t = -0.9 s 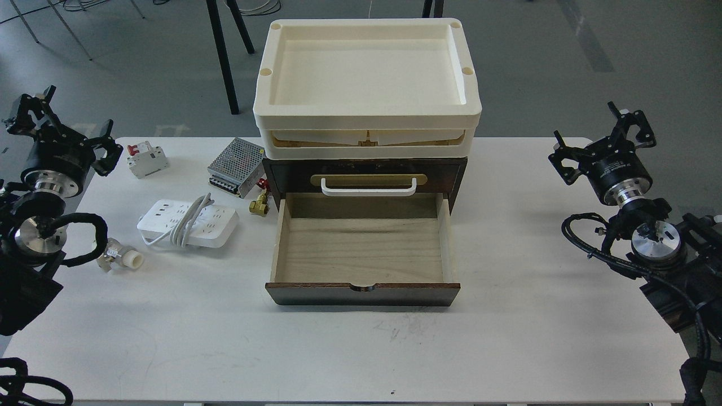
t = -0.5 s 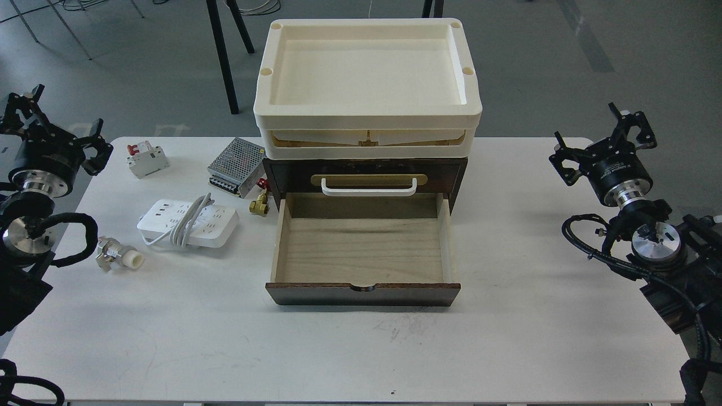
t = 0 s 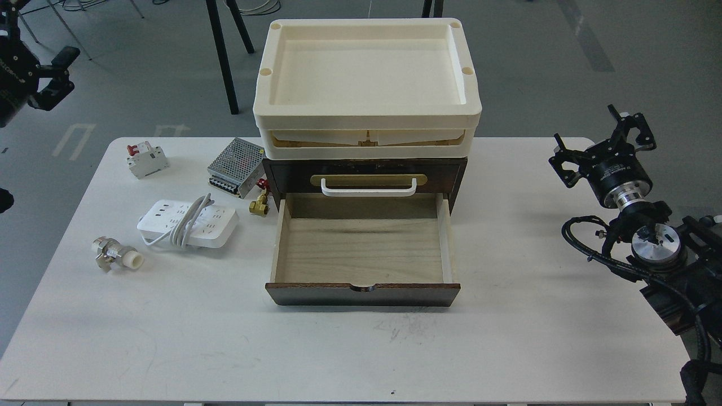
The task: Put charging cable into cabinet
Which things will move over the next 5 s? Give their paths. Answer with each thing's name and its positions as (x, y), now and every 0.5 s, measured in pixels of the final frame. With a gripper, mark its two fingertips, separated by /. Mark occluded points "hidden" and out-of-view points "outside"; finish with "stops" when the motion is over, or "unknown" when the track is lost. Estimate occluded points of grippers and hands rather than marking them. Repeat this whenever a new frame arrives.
white power strip with cable: (187, 223) (187, 223) (188, 222) (190, 220) (191, 220) (197, 225) (196, 209) (161, 90) (218, 41) (378, 173) (392, 285)
robot's left gripper: outside/(76, 51) (210, 126)/(178, 126) (227, 210)/(195, 193) (212, 218)/(186, 206) (206, 213)/(180, 201) (197, 231)/(188, 226) (190, 211)/(188, 210) (120, 107)/(117, 106) (207, 11)/(205, 9) (400, 189)/(399, 187) (390, 277)/(389, 274)

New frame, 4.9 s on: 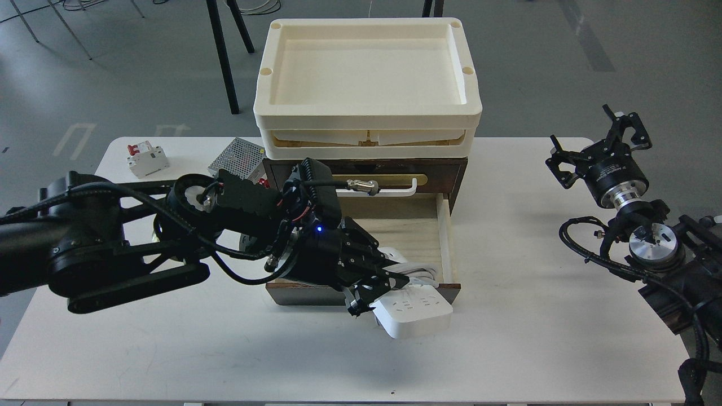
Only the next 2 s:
white power strip with cable: (398, 291) (361, 252) (349, 239) (350, 255) (350, 256)
robot's left gripper: (395, 282)/(394, 279) (363, 243)/(361, 240) (347, 235)/(339, 226) (374, 215)/(342, 187) outside

